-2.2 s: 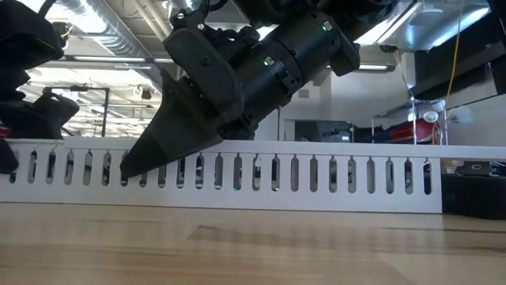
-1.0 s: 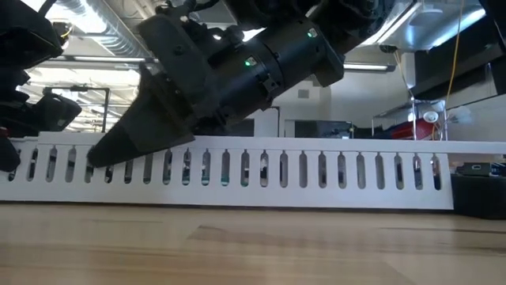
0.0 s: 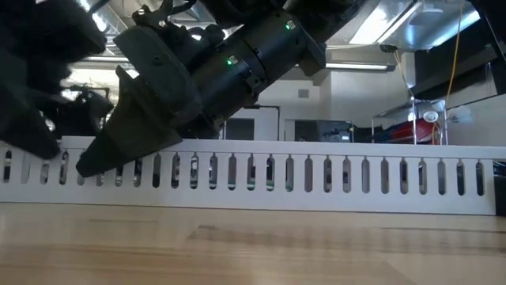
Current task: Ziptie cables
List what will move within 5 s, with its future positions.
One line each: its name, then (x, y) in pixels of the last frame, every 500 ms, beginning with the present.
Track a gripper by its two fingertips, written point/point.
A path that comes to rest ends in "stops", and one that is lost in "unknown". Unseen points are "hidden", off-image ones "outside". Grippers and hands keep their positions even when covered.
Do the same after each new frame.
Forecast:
white slotted cable duct: (232, 180) (235, 180) (241, 180) (242, 180) (223, 179) (220, 179) (215, 179) (212, 179) (225, 179) (239, 179) (251, 179)
long white duct cover: (320, 149) (322, 149) (326, 149) (324, 149) (301, 148) (281, 146) (269, 149) (270, 149) (284, 149) (298, 149) (308, 150)
bundle of cables: (213, 179) (215, 179) (220, 179) (221, 179) (204, 178) (201, 178) (196, 178) (193, 178) (205, 178) (217, 177) (229, 177)
robot's left gripper: (107, 163)/(60, 158) (73, 153)/(20, 151) (77, 160)/(38, 160) (76, 159)/(39, 159) (76, 161)/(40, 160) (77, 162)/(40, 163) (66, 161)/(4, 156) (42, 154)/outside (40, 171)/outside (64, 169)/(14, 171) (78, 180)/(39, 185)
robot's right gripper: (85, 171)/(122, 176) (107, 159)/(138, 164) (116, 145)/(144, 153) (142, 159)/(165, 163) (117, 155)/(140, 159) (79, 153)/(110, 159) (91, 168)/(125, 171) (97, 176)/(130, 177) (97, 176)/(130, 177) (88, 163)/(124, 166) (99, 173)/(129, 174)

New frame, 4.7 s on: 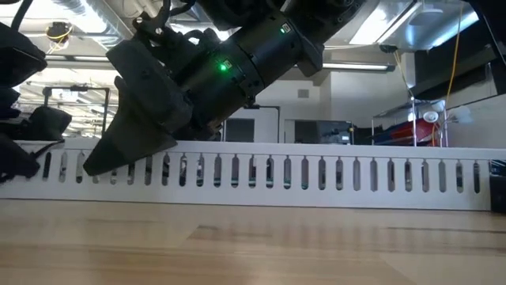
white slotted cable duct: (245, 179) (254, 177) (248, 175) (244, 176) (240, 176) (236, 175) (232, 169) (228, 159) (230, 169) (231, 177) (230, 179)
long white duct cover: (305, 150) (312, 148) (306, 146) (303, 147) (298, 148) (288, 145) (270, 139) (240, 129) (236, 140) (233, 145) (232, 145)
bundle of cables: (223, 177) (232, 175) (226, 174) (222, 174) (218, 175) (214, 173) (210, 168) (206, 161) (208, 169) (208, 177) (207, 180)
robot's left gripper: (76, 171)/(35, 175) (77, 181)/(38, 188) (82, 183)/(46, 190) (80, 185)/(42, 192) (83, 183)/(48, 190) (83, 183)/(48, 189) (81, 185)/(45, 192) (85, 184)/(51, 190) (84, 185)/(50, 192) (73, 191)/(20, 198) (72, 141)/(19, 129)
robot's right gripper: (92, 168)/(127, 170) (110, 168)/(133, 169) (101, 158)/(124, 163) (85, 160)/(112, 166) (136, 156)/(163, 169) (172, 160)/(184, 164) (137, 150)/(155, 156) (100, 141)/(125, 150) (89, 156)/(116, 162) (113, 149)/(141, 160) (160, 100)/(180, 118)

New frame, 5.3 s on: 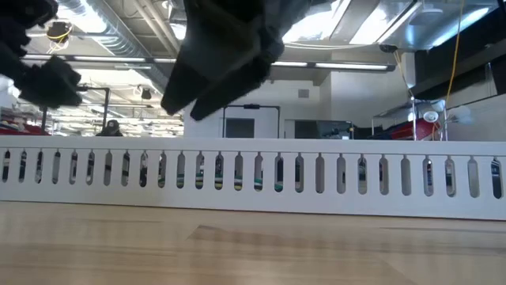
white slotted cable duct: (230, 179) (247, 176) (239, 175) stops
long white duct cover: (232, 145) (248, 150) (240, 152) stops
bundle of cables: (206, 180) (221, 175) (215, 174) stops
robot's left gripper: (78, 103)/(26, 77) (80, 93)/(29, 62) (103, 58)/(66, 25) (165, 57)/(163, 55) (140, 62)/(140, 61) (141, 65)/(140, 64) (134, 70)/(134, 69) (129, 79)/(128, 78) stops
robot's right gripper: (170, 111)/(195, 121) (213, 152)/(223, 140) (216, 104)/(224, 101) (265, 67)/(265, 73) (346, 88)/(345, 92) (366, 64)/(364, 68) (390, 53)/(387, 56) (394, 71)/(392, 74) (397, 86)/(395, 88) (402, 65)/(399, 67) (401, 66)/(399, 69)

